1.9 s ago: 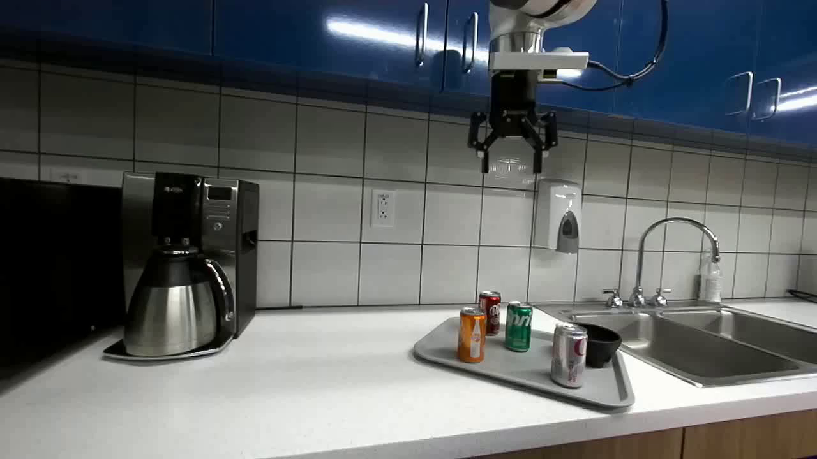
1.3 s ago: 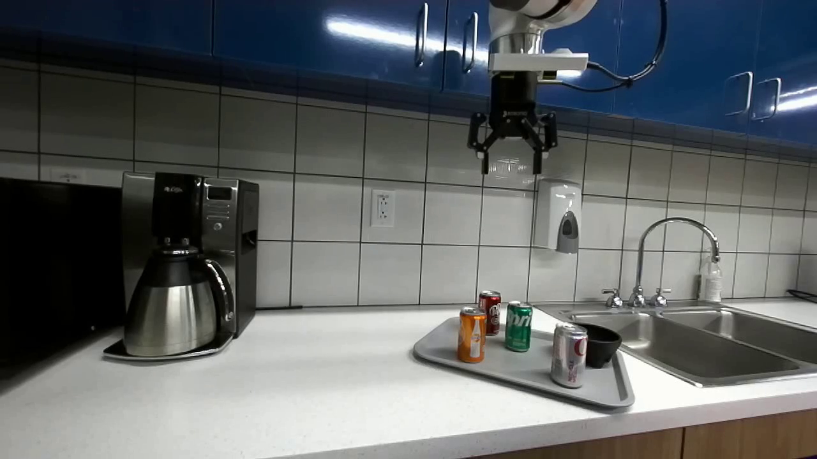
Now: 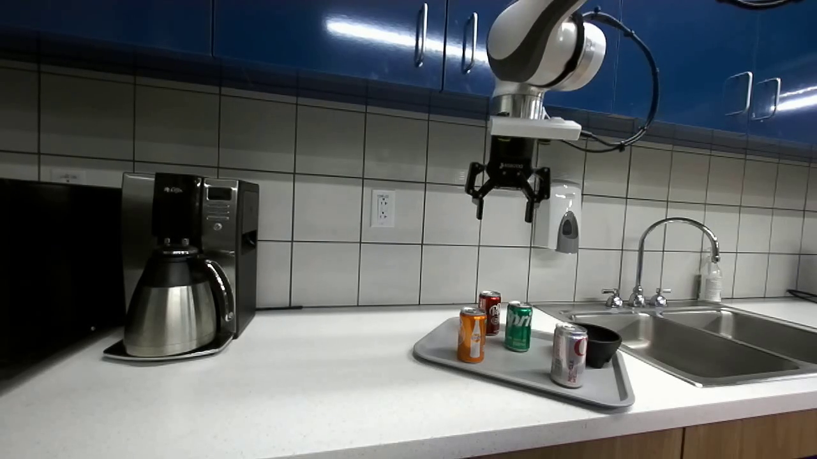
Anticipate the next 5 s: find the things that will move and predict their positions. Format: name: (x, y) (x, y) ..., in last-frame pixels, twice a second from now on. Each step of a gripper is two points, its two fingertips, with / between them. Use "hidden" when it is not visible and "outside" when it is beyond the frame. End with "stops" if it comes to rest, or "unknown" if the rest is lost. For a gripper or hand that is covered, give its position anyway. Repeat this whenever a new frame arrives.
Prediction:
orange soda can: (472, 335) (472, 335) (472, 335) (472, 335) (472, 335) (472, 335) (472, 335) (471, 335) (467, 330) (456, 316) (443, 316)
gripper: (526, 221)/(481, 219) (516, 247)/(473, 244) (511, 272)/(469, 270) (514, 292)/(472, 292) (510, 307)/(469, 307) (500, 315)/(460, 316) (494, 321)/(455, 322) (486, 328)/(459, 329) (481, 325)/(455, 326) (471, 306)/(445, 306) (458, 307)/(431, 308)

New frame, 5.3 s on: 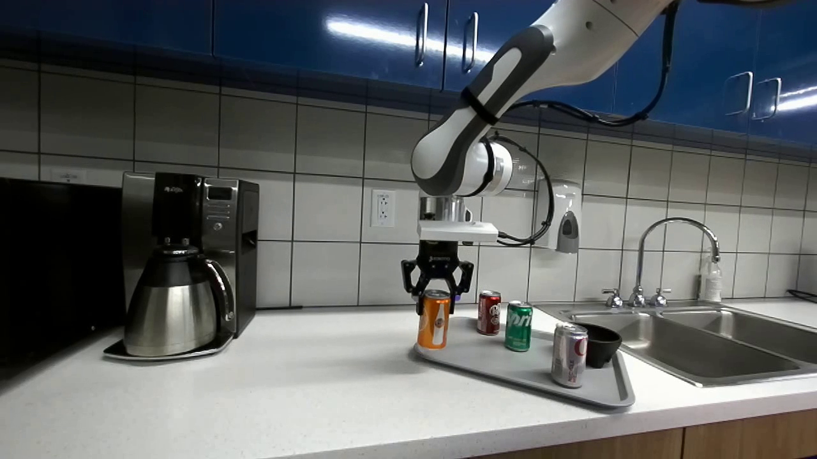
orange soda can: (434, 320) (435, 336) (435, 352) (437, 358) stops
gripper: (449, 313)/(422, 314) (444, 327)/(416, 330) (451, 342)/(423, 347) (459, 337)/(418, 346) (455, 319)/(414, 325) (455, 296)/(415, 299) (474, 282)/(434, 281) (496, 279)/(457, 278) (521, 278)/(483, 277) (539, 281)/(500, 279) (552, 292)/(513, 291)

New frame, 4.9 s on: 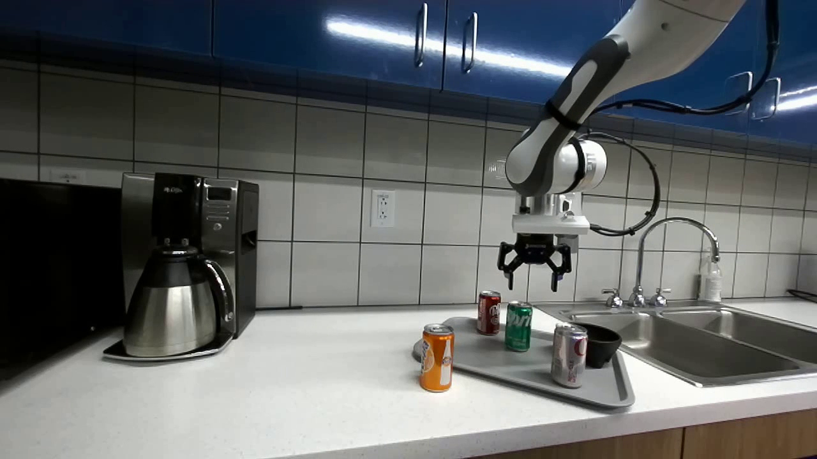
green soda can: (518, 326) (518, 326) (518, 326) (518, 326) (518, 326) (517, 326) (518, 325) (516, 314) (513, 308) (515, 304) (518, 303)
gripper: (552, 290)/(512, 289) (552, 302)/(512, 301) (549, 311)/(509, 310) (544, 312)/(505, 312) (540, 316)/(502, 315) (532, 322)/(504, 321) (532, 321)/(507, 320) (529, 311)/(505, 310) (527, 305)/(502, 304) (529, 302)/(504, 300) (535, 296)/(511, 295)

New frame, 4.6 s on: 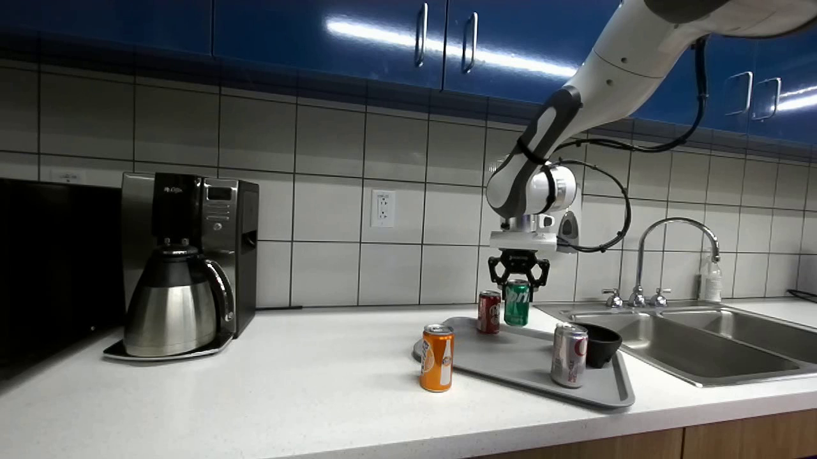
gripper: (530, 300)/(505, 299) (536, 296)/(513, 294) (537, 296)/(514, 294) (536, 299)/(514, 296) (537, 302)/(515, 299) (537, 305)/(515, 302) (541, 300)/(509, 296) (538, 295)/(507, 291) (536, 287)/(505, 282) (533, 277)/(502, 272) (523, 276)/(490, 271)

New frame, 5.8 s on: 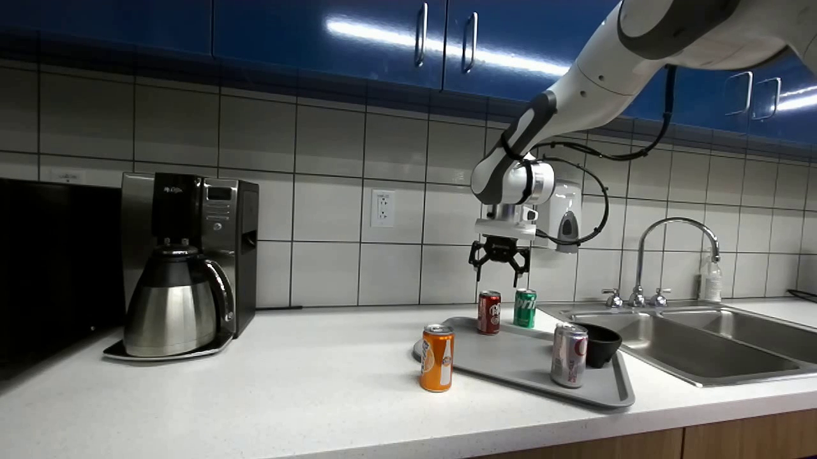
dark red soda can: (489, 312) (489, 312) (489, 312) (489, 312) (489, 312) (487, 312) (486, 308) (486, 299) stops
gripper: (514, 286)/(480, 281) (512, 294)/(478, 290) (511, 300)/(477, 296) (509, 303)/(475, 300) (503, 308)/(477, 305) (500, 308)/(478, 306) (498, 303)/(477, 301) (498, 293)/(477, 290) stops

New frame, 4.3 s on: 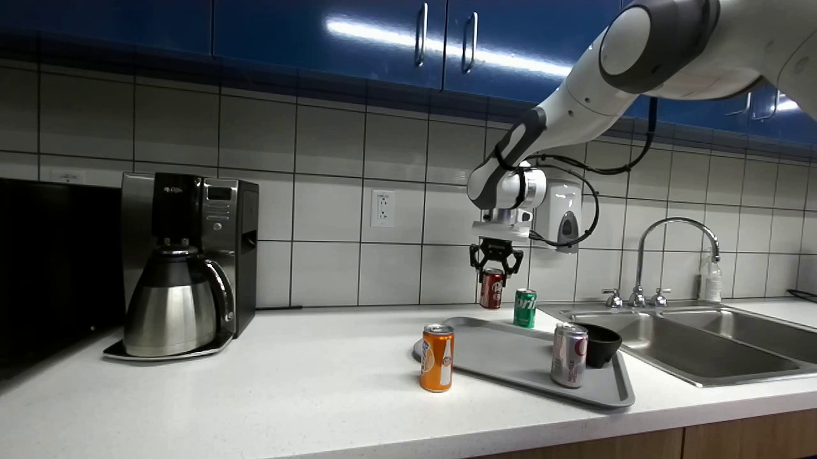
gripper: (503, 286)/(482, 283) (502, 287)/(482, 284) (501, 292)/(480, 290) (499, 297)/(479, 295) (501, 294)/(472, 291) (500, 288)/(471, 285) (499, 283)/(469, 279) (497, 276)/(467, 272) (497, 280)/(466, 276) (509, 282)/(475, 278) (524, 290)/(487, 286)

